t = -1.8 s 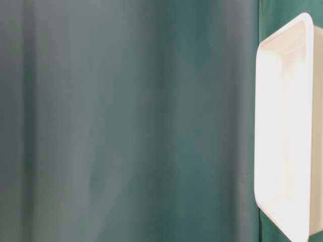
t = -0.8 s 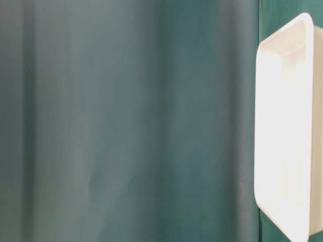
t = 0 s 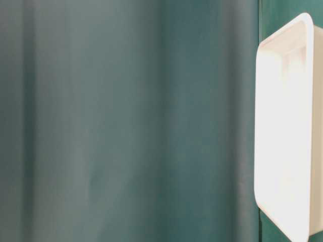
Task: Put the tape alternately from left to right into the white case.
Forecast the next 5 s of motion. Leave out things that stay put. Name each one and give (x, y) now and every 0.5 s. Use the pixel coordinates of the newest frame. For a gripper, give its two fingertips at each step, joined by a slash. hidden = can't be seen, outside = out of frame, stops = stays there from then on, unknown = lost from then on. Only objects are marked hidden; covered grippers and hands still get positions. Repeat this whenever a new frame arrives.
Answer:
robot's left gripper: outside outside outside outside outside outside outside outside (257, 233)/outside stops
robot's right gripper: outside outside/(179, 5) outside/(198, 14) outside/(204, 14) outside/(247, 19) outside/(296, 51) outside outside outside outside outside

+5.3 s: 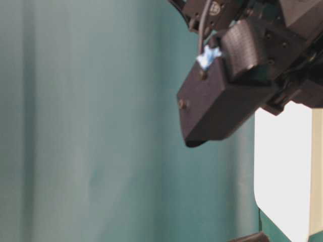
green tape roll: hidden hidden hidden (263, 97) (251, 87) (269, 78) (271, 71) (274, 70) (280, 73) (285, 76) (286, 76)
robot's left gripper: (259, 235)/outside (256, 239)/outside (257, 241)/outside outside outside outside stops
robot's right gripper: outside outside (321, 104)/(302, 113) (245, 108)/(235, 109) (239, 92)/(231, 91) (257, 83)/(250, 81) (260, 76)/(253, 74) (263, 77)/(246, 72) (246, 85)/(230, 81) (222, 86)/(210, 85) (210, 55)/(203, 64)

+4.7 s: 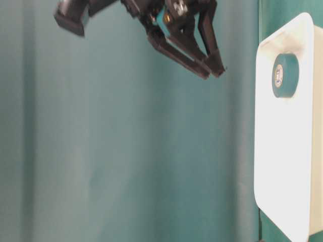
robot's left gripper: outside (258, 241)/outside (258, 241)/outside (258, 241)/outside (282, 241)/outside (320, 220)/outside outside outside outside outside outside
robot's right gripper: (212, 74)/(203, 76) (217, 42)/(211, 57) (239, 21)/(232, 42) (246, 15)/(237, 37) (256, 15)/(246, 37) (257, 15)/(247, 37) (258, 15)/(248, 37) (267, 15)/(255, 37) stops

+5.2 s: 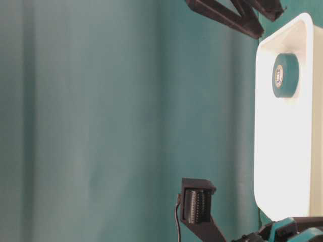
black tape roll: hidden hidden (300, 216) (275, 208) (261, 192) (262, 179) (271, 176) (280, 175) (282, 176) stops
robot's left gripper: outside outside (302, 224)/(304, 226) (278, 209)/(280, 210) (258, 191)/(260, 192) (263, 173)/(265, 174) (265, 174)/(267, 174) (256, 174)/(276, 173) (256, 176)/(275, 176) (245, 188)/(266, 194) (257, 204)/(283, 222)
robot's right gripper: (267, 15)/(255, 37) (267, 15)/(255, 37) (267, 15)/(255, 37) (266, 15)/(255, 37) (264, 17)/(253, 39) (264, 18)/(253, 39) (265, 18)/(253, 39) (265, 18)/(253, 39) (265, 18)/(253, 39) (264, 18)/(253, 40) (261, 20)/(250, 42)

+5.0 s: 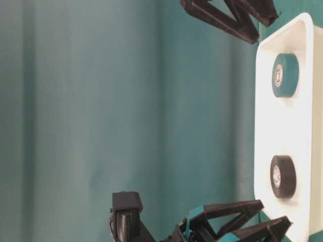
robot's left gripper: (257, 204)/(283, 222) (269, 203)/(299, 229) (274, 203)/(309, 235) (272, 205)/(306, 237) (272, 205)/(307, 237) stops
robot's right gripper: (261, 20)/(250, 42) (261, 21)/(250, 42) (261, 21)/(250, 42) (261, 21)/(250, 42) (288, 19)/(274, 41) outside outside outside outside outside outside

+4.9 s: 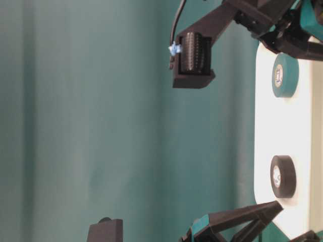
red tape roll: hidden hidden hidden (266, 163) (276, 175) (278, 175) (303, 178) stops
robot's right gripper: outside outside (288, 134)/(279, 132) (267, 172)/(262, 168) (278, 186)/(273, 181) (281, 187)/(274, 180) (283, 191)/(269, 178) (271, 178)/(258, 167) (287, 159)/(269, 157) outside/(303, 137) outside

